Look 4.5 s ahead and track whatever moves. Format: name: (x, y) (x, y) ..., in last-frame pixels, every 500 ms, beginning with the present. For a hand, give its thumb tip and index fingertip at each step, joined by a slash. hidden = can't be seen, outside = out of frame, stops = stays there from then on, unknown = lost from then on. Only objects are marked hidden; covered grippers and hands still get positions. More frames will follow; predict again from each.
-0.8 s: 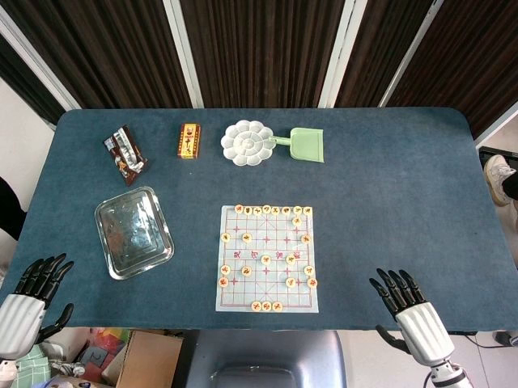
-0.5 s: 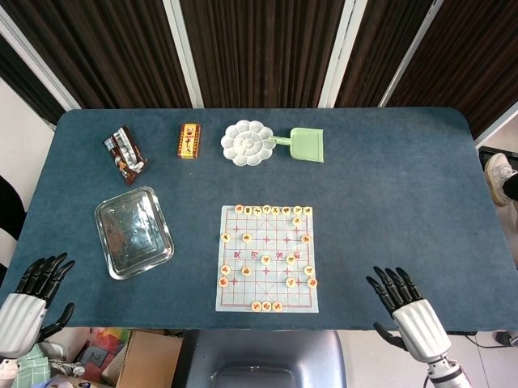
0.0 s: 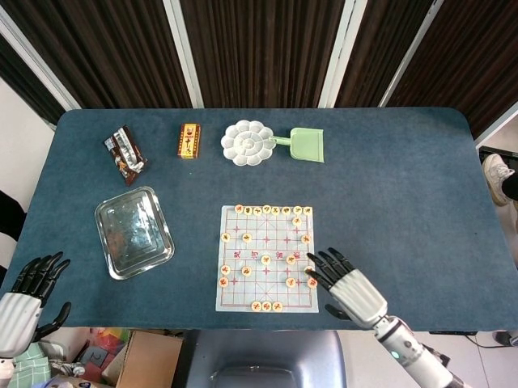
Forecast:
round wooden Chinese chess piece: (291, 282) hidden (291, 282) (290, 283) (290, 283) (285, 280) (265, 291) stops
left robot hand: (69, 303)/(70, 260) (57, 302)/(55, 259) (59, 302)/(57, 259) (60, 302)/(57, 259) (60, 302)/(57, 259) (60, 302)/(58, 259) (53, 302)/(50, 259) stops
right robot hand: (326, 306)/(306, 271) (290, 289)/(272, 269) (291, 287)/(277, 271) (292, 287)/(279, 271) (292, 287)/(279, 272) (287, 285)/(275, 270) (268, 295)/(254, 280) (268, 296)/(253, 281) (269, 297)/(254, 281) (320, 290)/(303, 254)

